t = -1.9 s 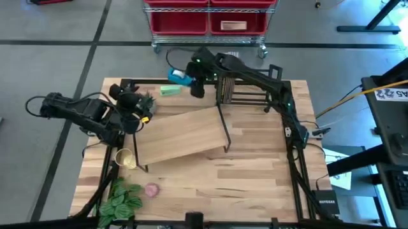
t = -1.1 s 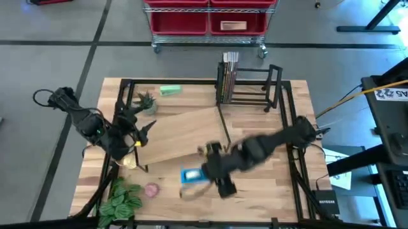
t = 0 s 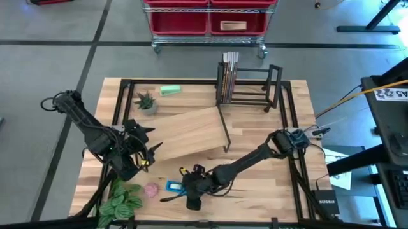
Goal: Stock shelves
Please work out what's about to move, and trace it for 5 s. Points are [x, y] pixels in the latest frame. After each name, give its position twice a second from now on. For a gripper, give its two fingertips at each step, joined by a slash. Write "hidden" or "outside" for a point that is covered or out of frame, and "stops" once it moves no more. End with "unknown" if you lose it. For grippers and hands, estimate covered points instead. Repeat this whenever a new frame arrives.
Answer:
mint green highlighter: [170, 90] [170, 90] [170, 90] [170, 90] [170, 90] [170, 90] [170, 90] [170, 90] [170, 90] [171, 88] [174, 98]
left gripper: [155, 128]/[163, 142] [156, 126]/[164, 139] [175, 69]/[174, 84] [173, 71]/[178, 72] [170, 75]/[180, 67] [168, 81]/[178, 72] [168, 86]/[176, 77] [170, 91]/[176, 81] [171, 93]/[173, 84] [173, 91]/[171, 84] [175, 102]/[173, 95]
right gripper: [182, 193]/[184, 182] [182, 193]/[183, 181] [197, 188]/[198, 176] [195, 175]/[198, 163] [194, 166]/[197, 155] [194, 163]/[197, 152] [194, 162]/[196, 151] [194, 162]/[196, 151] [194, 162]/[196, 151] [195, 165]/[198, 154] [201, 173]/[204, 161]

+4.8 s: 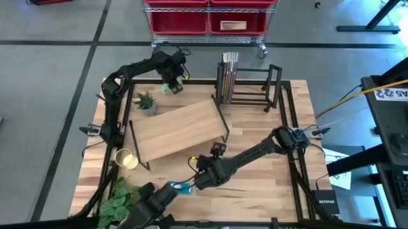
mint green highlighter: [172, 85] [177, 118] [183, 151] [187, 177] hidden hidden hidden hidden hidden [197, 173] [197, 173]
left gripper: [174, 88]/[171, 82] [177, 121]/[176, 115] [179, 154]/[182, 148] [183, 179]/[188, 174] [191, 176]/[197, 172] [193, 175]/[199, 171] [191, 177]/[199, 171] [189, 178]/[200, 172] [170, 127]/[181, 120] [152, 76]/[162, 69] [145, 81]/[160, 74]
right gripper: [198, 169]/[201, 157] [206, 179]/[210, 166] [214, 188]/[219, 175] [221, 196]/[226, 184] [221, 202]/[225, 189] [220, 205]/[225, 191] [219, 205]/[224, 191] [219, 204]/[223, 191] [208, 195]/[212, 181] [198, 185]/[201, 172] [206, 191]/[211, 178]

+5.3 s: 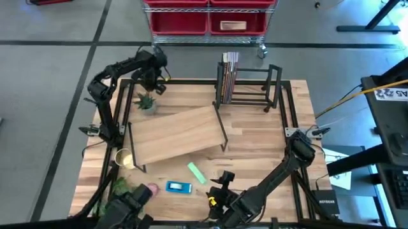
succulent in grey pot: [147, 104] [147, 106] [147, 110] [147, 110] [147, 110] [147, 110] [147, 110] [147, 110] [147, 111] [147, 113] [148, 115]
left gripper: [142, 87]/[159, 83] [141, 94]/[156, 95] [141, 93]/[156, 106] [138, 85]/[154, 95] [138, 85]/[153, 96] [141, 87]/[154, 101] [140, 84]/[152, 97] [137, 91]/[147, 101] [138, 97]/[149, 105] [141, 102]/[150, 108] [144, 91]/[155, 100]

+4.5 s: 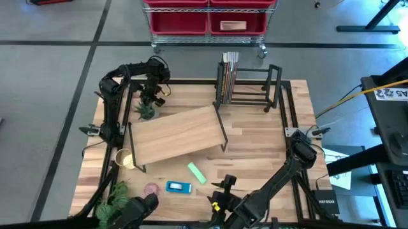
wooden shelf with black legs: [178, 135] [178, 135] [178, 135] [178, 135] [178, 135] [178, 135] [176, 127] [175, 118] [174, 109] [172, 101] [172, 96]
left gripper: [141, 102]/[150, 108] [144, 91]/[155, 100] [148, 80]/[159, 93] [145, 85]/[158, 99] [140, 94]/[157, 109] [144, 105]/[156, 114] [142, 111]/[153, 122] [142, 114]/[153, 122] [143, 115]/[155, 120] [144, 117]/[156, 118] [144, 117]/[157, 117]
right gripper: [207, 196]/[211, 183] [207, 196]/[211, 183] [207, 195]/[211, 183] [195, 185]/[202, 174] [181, 173]/[191, 163] [177, 154]/[182, 144] [175, 142]/[176, 132] [174, 133]/[174, 123] [172, 124]/[173, 114] [171, 115]/[172, 105] [170, 110]/[171, 100]

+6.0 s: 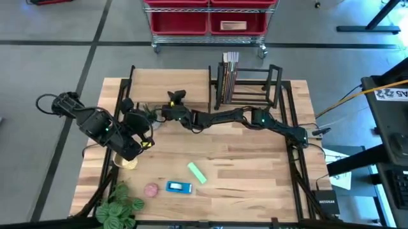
left gripper: [144, 116]/[156, 117] [144, 116]/[156, 118] [144, 117]/[155, 121] [141, 123]/[151, 128] [138, 128]/[147, 136] [137, 134]/[144, 143] [138, 136]/[145, 147] [139, 139]/[145, 151] [141, 142]/[146, 155] [142, 144]/[149, 159] [142, 146]/[151, 162]
right gripper: [167, 102]/[168, 92] [162, 106]/[165, 95] [160, 111]/[163, 100] [164, 117]/[169, 108] [169, 124]/[174, 115] [172, 128]/[178, 121] [169, 124]/[176, 116] [166, 120]/[174, 112] [163, 117]/[172, 109] [161, 119]/[170, 110] [159, 124]/[168, 114]

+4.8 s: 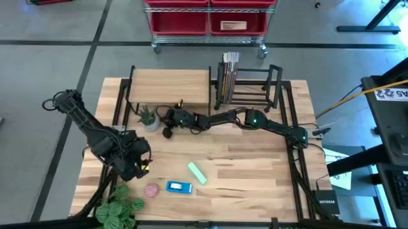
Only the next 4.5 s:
succulent in grey pot: [149, 120] [147, 122] [147, 122] [147, 122] [146, 122] [147, 122] [146, 123] [148, 127] stops
left gripper: [143, 146]/[151, 161] [139, 143]/[148, 158] [136, 135]/[144, 148] [137, 127]/[149, 137] [138, 124]/[155, 130] [139, 124]/[158, 128] [139, 127]/[157, 130] [138, 131]/[156, 135] [140, 137]/[155, 140] [140, 135]/[155, 137]
right gripper: [159, 120]/[170, 110] [159, 122]/[169, 112] [161, 116]/[170, 108] [159, 119]/[169, 110] [158, 122]/[168, 113] [157, 123]/[167, 114] [157, 123]/[167, 114] [158, 127]/[166, 118] [159, 134]/[165, 125] [163, 134]/[168, 124]

